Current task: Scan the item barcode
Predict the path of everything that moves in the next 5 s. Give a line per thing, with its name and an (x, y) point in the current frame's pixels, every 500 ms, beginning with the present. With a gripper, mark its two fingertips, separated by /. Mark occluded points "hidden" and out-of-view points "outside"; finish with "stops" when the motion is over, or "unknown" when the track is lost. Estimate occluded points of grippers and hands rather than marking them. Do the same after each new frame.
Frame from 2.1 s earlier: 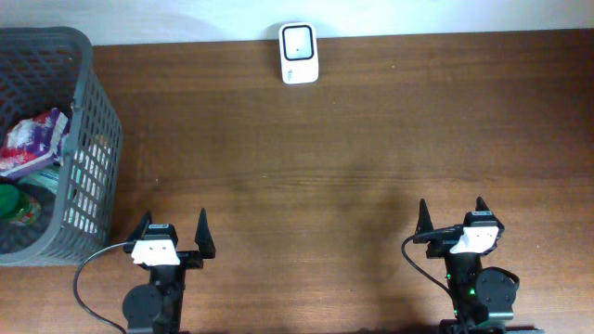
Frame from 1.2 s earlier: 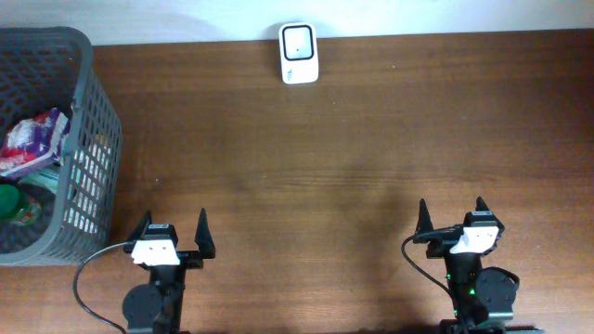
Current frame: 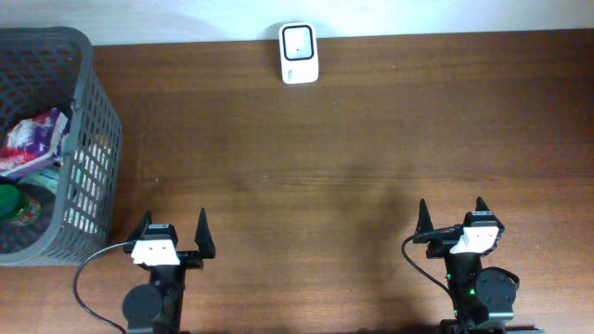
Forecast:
robot's left gripper: (151, 213)/(200, 210) (141, 205)/(206, 222) (135, 196)/(210, 234) (198, 130)/(240, 157) (172, 143)/(218, 139) (130, 145)/(186, 134) (29, 135)/(74, 100) outside/(10, 98) outside/(33, 119) (22, 152)/(66, 142) (30, 141)/(30, 141)

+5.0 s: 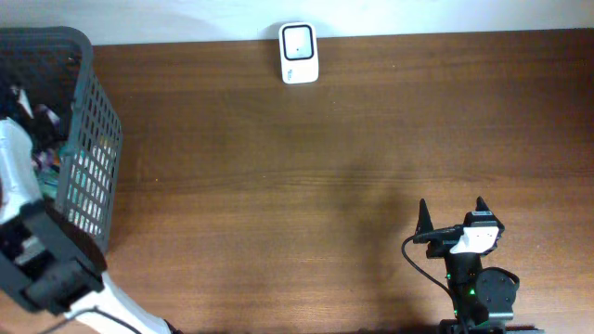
red and purple packet: (35, 139) hidden (239, 64) (271, 94) (304, 123) (317, 135) (318, 143) (329, 161) (331, 165) stops
robot's left gripper: (40, 149)/(40, 149) (36, 40)/(36, 40) (243, 82)/(243, 82) (274, 125)/(274, 125) (299, 117)/(319, 117) (270, 120)/(311, 120) (303, 146)/(303, 146) (314, 164)/(319, 163) (280, 117)/(308, 108) (66, 94)/(105, 54) outside

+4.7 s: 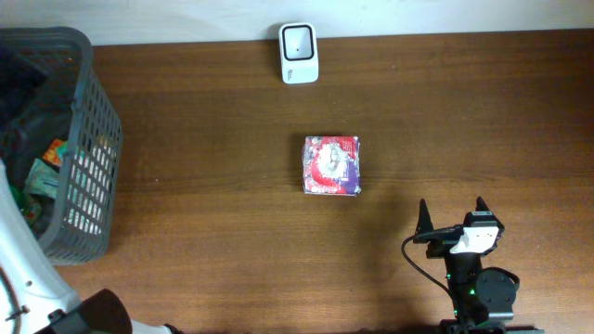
white tube with gold cap: (88, 186) (88, 186) (88, 186) (88, 186) (88, 186) (89, 187) (91, 190) (88, 185) (88, 169) (89, 156) (89, 156)
small teal tissue pack: (71, 158) (71, 158) (71, 158) (71, 158) (71, 158) hidden hidden hidden hidden (48, 153) hidden
small orange pack: (59, 155) (59, 155) (59, 155) (60, 154) (61, 153) hidden hidden hidden hidden (43, 156) hidden
pale green wipes pouch: (54, 184) (54, 184) (54, 184) hidden hidden hidden hidden (50, 186) (46, 184) stops
robot's left gripper: (3, 120)/(35, 72) outside/(29, 133) (54, 195)/(85, 168) (78, 203)/(101, 181) (75, 211)/(97, 191) (71, 197)/(71, 197) (81, 190)/(106, 171) (91, 206)/(102, 199) (34, 105)/(36, 103) (44, 152)/(72, 131) (82, 160)/(106, 148)

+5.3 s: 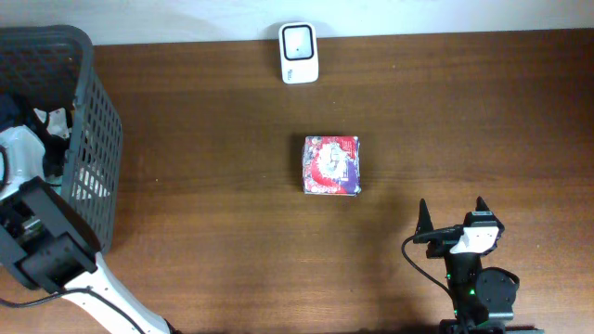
red and purple packet: (331, 165) (331, 165) (331, 165) (331, 165) (334, 166) (349, 168) (364, 171) stops
white tube with gold cap: (89, 156) (58, 123) (95, 56) (194, 101) (283, 148) (311, 165) (326, 174) stops
robot's left gripper: (84, 166)/(99, 159) (62, 128)/(64, 127) (40, 33)/(42, 32) (277, 105)/(279, 105) (284, 152)/(285, 152) (312, 168)/(312, 168) (322, 174)/(334, 173) (290, 134)/(322, 133) (188, 91)/(241, 82) outside/(23, 64) outside/(33, 126)

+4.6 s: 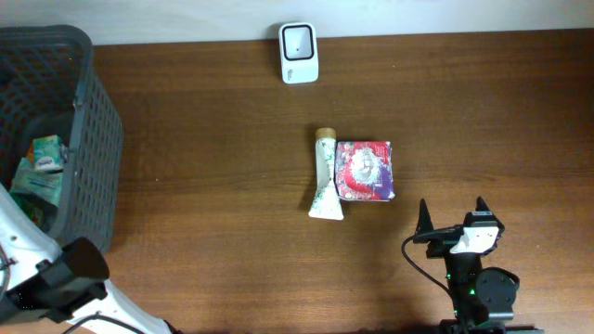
red and purple packet: (364, 171) (365, 171) (365, 171) (366, 171) (366, 171) (366, 171) (366, 171) (378, 177) (386, 182) stops
white tube with gold cap: (326, 174) (326, 174) (326, 174) (326, 174) (326, 174) (326, 174) (326, 175) (337, 179) (344, 181) stops
small teal tissue pack: (48, 153) (50, 156) (51, 159) (31, 131) (91, 81) (241, 101) (294, 152) (314, 170) (320, 174) stops
robot's left gripper: outside/(1, 75) (0, 153)/(38, 133) (42, 157)/(61, 150) (36, 147)/(37, 146) (67, 51)/(68, 50) (254, 101)/(255, 101) (307, 154)/(307, 154) (319, 168)/(330, 170) (307, 175)/(336, 181) (319, 147)/(355, 154) (133, 91)/(197, 77)

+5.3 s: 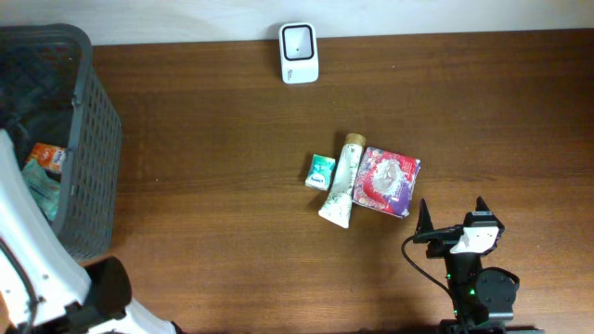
grey plastic basket: (46, 144) (46, 144) (46, 143) (46, 142) (46, 142) (46, 142) (46, 142) (47, 145) (50, 148) (52, 150) (58, 161)
small orange pack: (47, 158) (47, 158) (47, 158) (47, 158) (47, 157) (46, 157) (46, 157) (48, 160) (51, 162) (52, 163) (59, 173)
pale green wipes pouch: (39, 188) (39, 188) (39, 188) (39, 188) (39, 188) (39, 188) (39, 188) (42, 189) (43, 191) (45, 194) (52, 203)
jar with green lid: hidden hidden hidden hidden (18, 212) hidden (18, 212) hidden hidden hidden (35, 233)
robot's left gripper: outside/(39, 80) (3, 161)/(45, 128) (12, 176)/(43, 153) (21, 174)/(52, 148) (22, 204)/(49, 177) (50, 228)/(50, 228) (33, 226)/(33, 226) (49, 237)/(49, 237) (20, 219)/(20, 219) (40, 240)/(40, 240) (54, 247)/(54, 247)

